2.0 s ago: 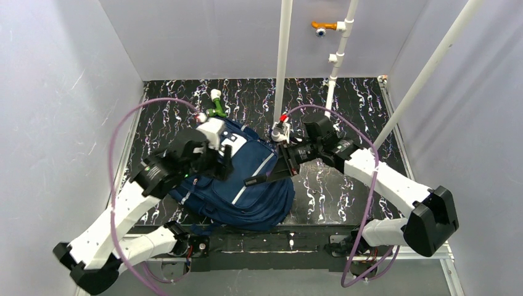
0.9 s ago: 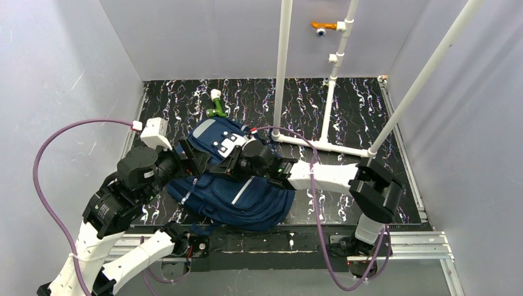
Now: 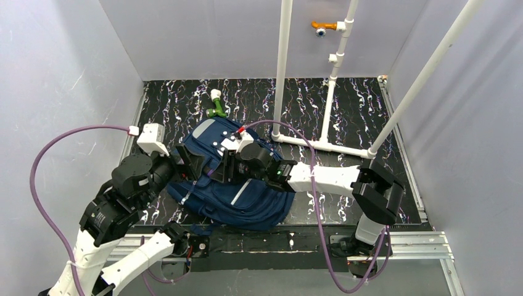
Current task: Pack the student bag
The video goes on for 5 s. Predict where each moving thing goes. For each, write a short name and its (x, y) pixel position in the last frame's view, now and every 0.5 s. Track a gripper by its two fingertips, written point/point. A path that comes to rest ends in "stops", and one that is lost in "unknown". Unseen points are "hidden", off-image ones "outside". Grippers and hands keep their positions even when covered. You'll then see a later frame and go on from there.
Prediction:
pink highlighter: hidden hidden (179, 151) (179, 151) (181, 152) (182, 153) (184, 154) (186, 154) (188, 153) (191, 156) (193, 158)
purple and black marker: (213, 173) (212, 171) hidden hidden hidden hidden (192, 150) (193, 150) (194, 149) (195, 151) (198, 153)
left gripper: (196, 179)/(204, 160) (200, 179)/(210, 161) (202, 180)/(211, 163) (200, 181)/(210, 164) (193, 178)/(203, 162) (184, 173)/(194, 160) (176, 169)/(186, 158) (178, 168)/(186, 159) (181, 168)/(186, 162) (184, 169)/(189, 166) (187, 172)/(191, 168)
right gripper: (212, 177)/(214, 172) (218, 180)/(220, 173) (210, 176)/(209, 169) (211, 176)/(210, 169) (220, 175)/(218, 169) (229, 175)/(228, 168) (238, 174)/(237, 167) (244, 169)/(243, 162) (215, 190)/(214, 183) (203, 189)/(206, 180) (194, 181)/(206, 172)

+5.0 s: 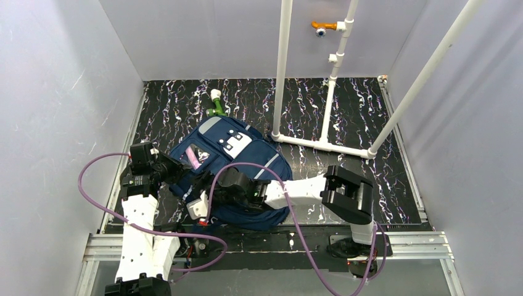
left gripper: (187, 172)/(191, 168) (187, 172)/(192, 168) (187, 172)/(192, 168) (188, 171)/(192, 168) (190, 170)/(194, 167) (193, 171)/(197, 167) (195, 172)/(200, 168) (195, 175)/(201, 169) (203, 179)/(210, 171) (201, 179)/(209, 170) (188, 173)/(198, 162)
right gripper: (195, 182)/(206, 172) (193, 176)/(206, 171) (193, 175)/(205, 171) (194, 177)/(203, 173) (199, 171)/(201, 167) (206, 165)/(205, 162) (210, 162)/(209, 159) stops

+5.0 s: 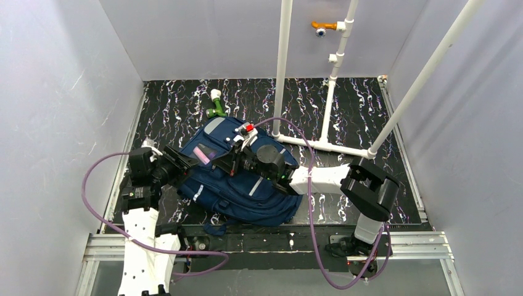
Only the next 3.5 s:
left gripper: (188, 173)/(198, 162) (198, 174)/(206, 164) (202, 172)/(207, 167) (203, 170)/(207, 167) (205, 171)/(210, 164) (207, 173)/(211, 170) (189, 168)/(200, 156) (195, 139)/(209, 118)
right gripper: (212, 164)/(212, 160) (212, 163)/(211, 160) (212, 163)/(212, 160) (215, 163)/(214, 160) (218, 154)/(217, 151) (227, 147)/(226, 144) (250, 144)/(245, 134) (327, 138)/(329, 118)

